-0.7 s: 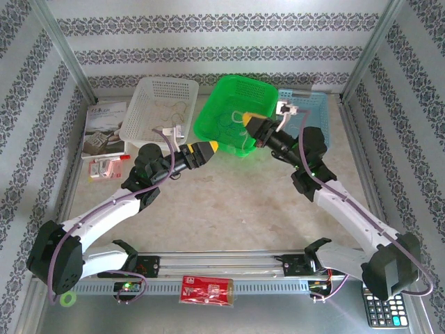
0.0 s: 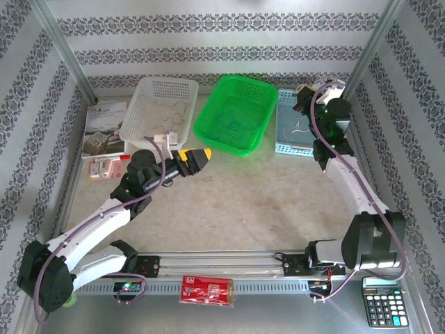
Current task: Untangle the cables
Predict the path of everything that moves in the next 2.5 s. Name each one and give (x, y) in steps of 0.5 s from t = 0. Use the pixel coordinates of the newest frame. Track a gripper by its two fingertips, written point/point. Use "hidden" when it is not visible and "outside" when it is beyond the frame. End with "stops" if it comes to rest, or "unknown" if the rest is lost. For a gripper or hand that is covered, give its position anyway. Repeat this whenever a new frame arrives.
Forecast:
robot's left gripper: (197, 150)/(210, 151) (190, 153)/(204, 155) (161, 149)/(182, 149) (122, 159)/(149, 156) (123, 166)/(149, 164) (131, 162)/(155, 162)
robot's right gripper: (303, 87)/(303, 87) (299, 97)/(312, 104) (285, 119)/(304, 126) (287, 142)/(312, 144) (288, 154)/(314, 155) (287, 156)/(311, 156)

